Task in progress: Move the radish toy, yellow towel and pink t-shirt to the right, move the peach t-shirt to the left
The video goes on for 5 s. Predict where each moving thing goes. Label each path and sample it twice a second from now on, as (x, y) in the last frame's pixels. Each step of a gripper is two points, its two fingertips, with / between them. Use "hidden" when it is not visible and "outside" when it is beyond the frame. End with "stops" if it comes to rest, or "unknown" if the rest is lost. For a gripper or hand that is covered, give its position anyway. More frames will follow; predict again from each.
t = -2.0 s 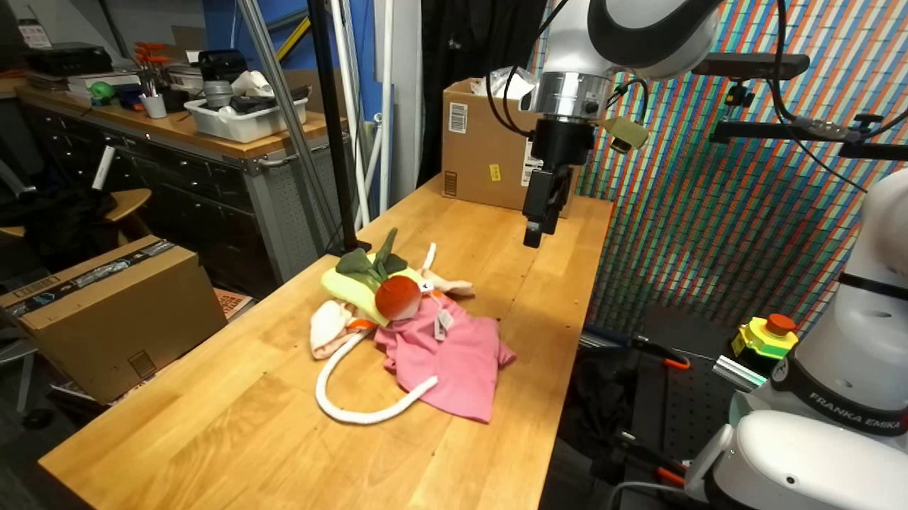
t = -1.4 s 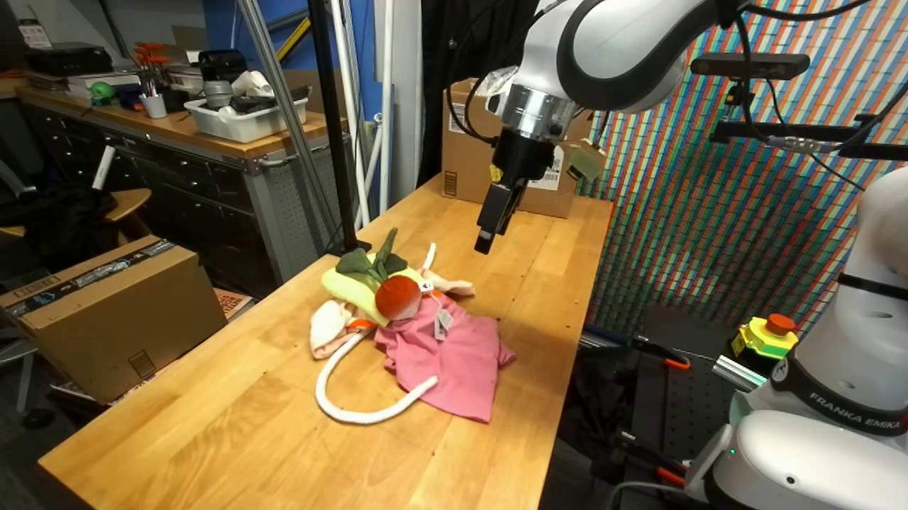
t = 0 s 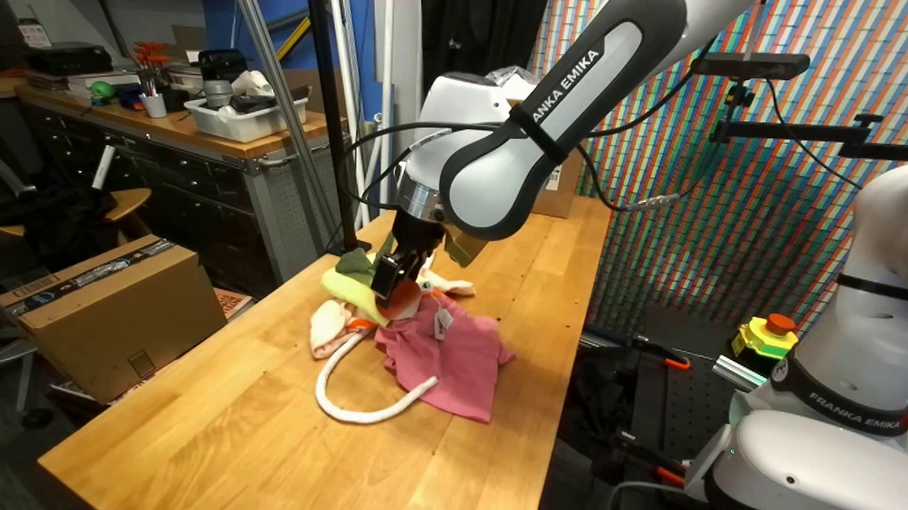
radish plush toy: (389, 283) (389, 284) (389, 284) (393, 272) (404, 239) (417, 210) (435, 191) (447, 174) (434, 173) (437, 171) (441, 169)
gripper: (408, 279)/(383, 304) (408, 277)/(382, 303) (398, 290)/(387, 301) (397, 275)/(393, 279) (409, 236)/(404, 239) (422, 202)/(417, 204) (440, 190)/(435, 191) (451, 167)/(446, 168) (436, 167)/(431, 167) (438, 162)/(433, 162) (442, 160)/(437, 160)

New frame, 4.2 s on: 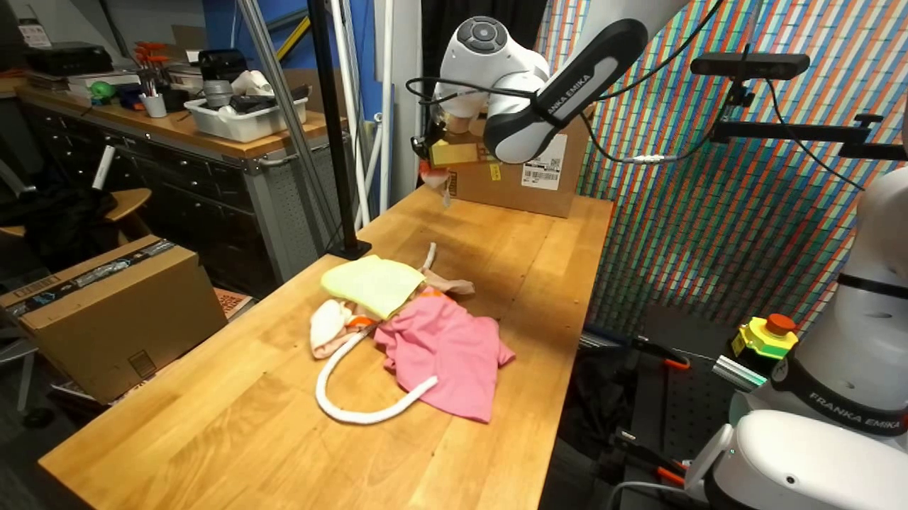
radish plush toy: (434, 173) (439, 170) (442, 169) (444, 167) (445, 181) (446, 198) (447, 213) (447, 213) (447, 213) hidden hidden
gripper: (436, 164)/(431, 164) (439, 162)/(434, 162) (443, 159)/(439, 160) (447, 158)/(439, 158) (456, 156)/(430, 157) (449, 168)/(415, 170) (440, 201)/(403, 207) (435, 231)/(401, 247) (414, 251)/(386, 274) (400, 271)/(373, 297) (401, 277)/(375, 306)

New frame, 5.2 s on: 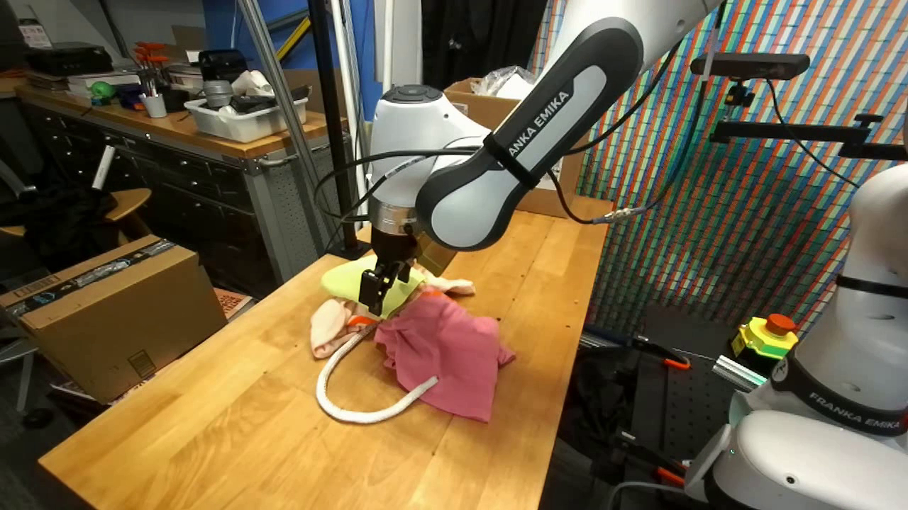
yellow towel: (372, 285) (370, 286) (370, 286) (369, 286) (368, 284) (366, 279) (364, 252) (362, 220) (378, 202) (425, 205) (475, 203)
gripper: (401, 280)/(376, 311) (397, 288)/(372, 322) (398, 282)/(373, 316) (400, 286)/(376, 320) (390, 297)/(379, 311) (382, 293)/(380, 296) (375, 249)/(373, 250) (377, 195)/(374, 197) (395, 171)/(392, 171) (445, 175)/(442, 176) (493, 171)/(490, 172)

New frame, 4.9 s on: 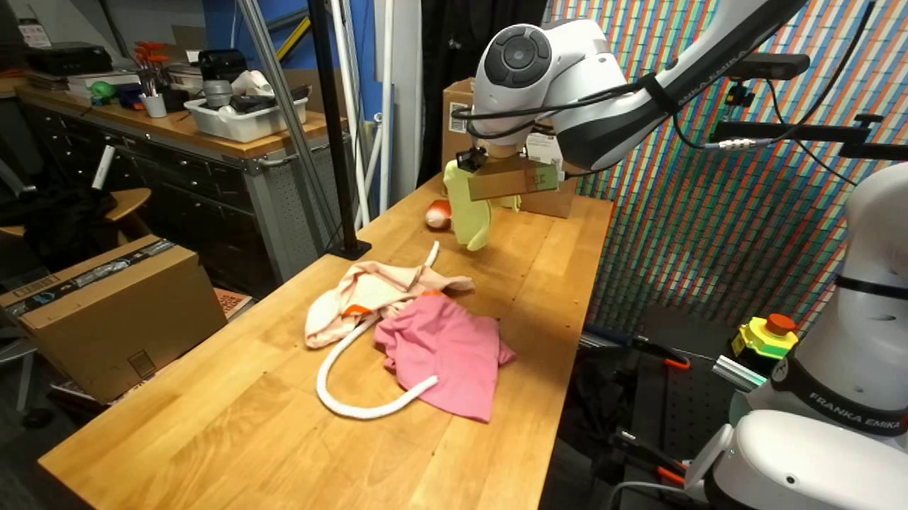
yellow towel: (470, 204) (510, 200) (525, 205) (536, 216) (551, 231) stops
gripper: (487, 172)/(484, 172) (523, 170)/(520, 170) (540, 175)/(538, 175) (557, 180)/(554, 180) (568, 182)/(548, 183) (545, 195)/(506, 196) (507, 223)/(467, 222) (486, 266)/(445, 265) (460, 309)/(417, 315) (494, 297)/(457, 305) (502, 301)/(469, 314)

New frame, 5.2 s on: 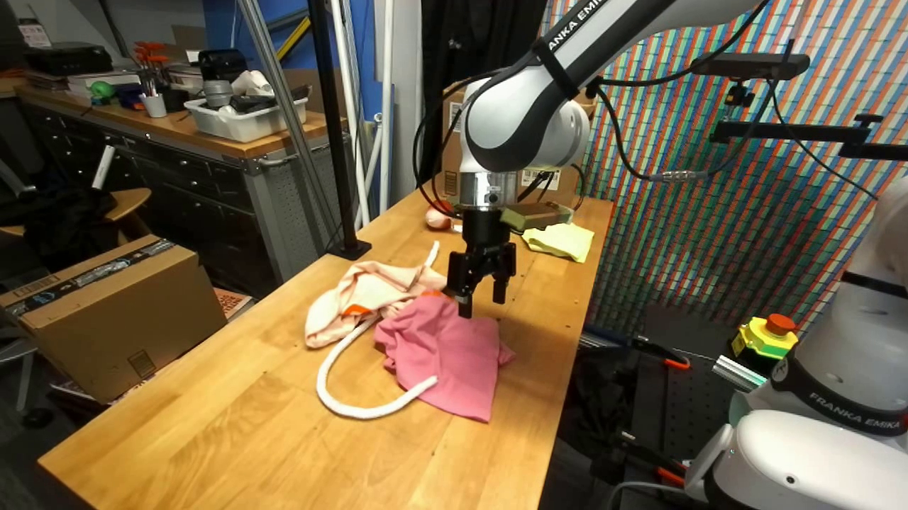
pink t-shirt: (445, 354) (445, 354) (445, 354) (445, 354) (445, 354) (445, 353) (444, 348) (441, 340) (447, 327) (463, 322) (480, 318)
gripper: (498, 302)/(467, 316) (485, 309)/(461, 325) (477, 322)/(454, 340) (467, 322)/(446, 345) (454, 322)/(434, 349) (452, 322)/(433, 353) (449, 326)/(435, 347) (442, 325)/(440, 329) (448, 306)/(446, 308) (471, 301)/(469, 303) (491, 301)/(490, 302)

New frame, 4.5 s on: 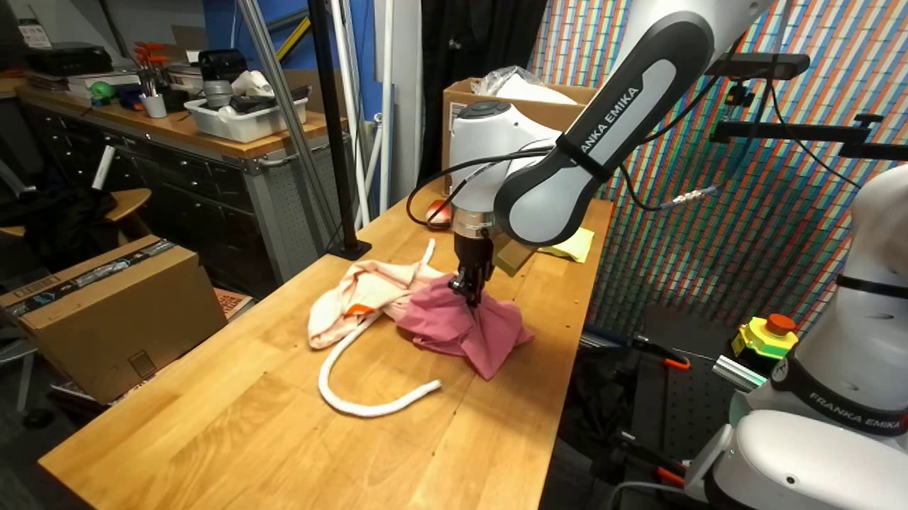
pink t-shirt: (464, 322) (481, 318) (498, 315) (509, 311) (516, 306) stops
gripper: (473, 301)/(471, 303) (492, 300)/(491, 302) (513, 291)/(511, 293) (529, 288)/(527, 290) (538, 284)/(536, 285) (542, 281)/(539, 282) (545, 279)/(536, 283) (551, 271)/(522, 285) (530, 268)/(500, 293) (493, 267)/(468, 299) (465, 276)/(443, 310)

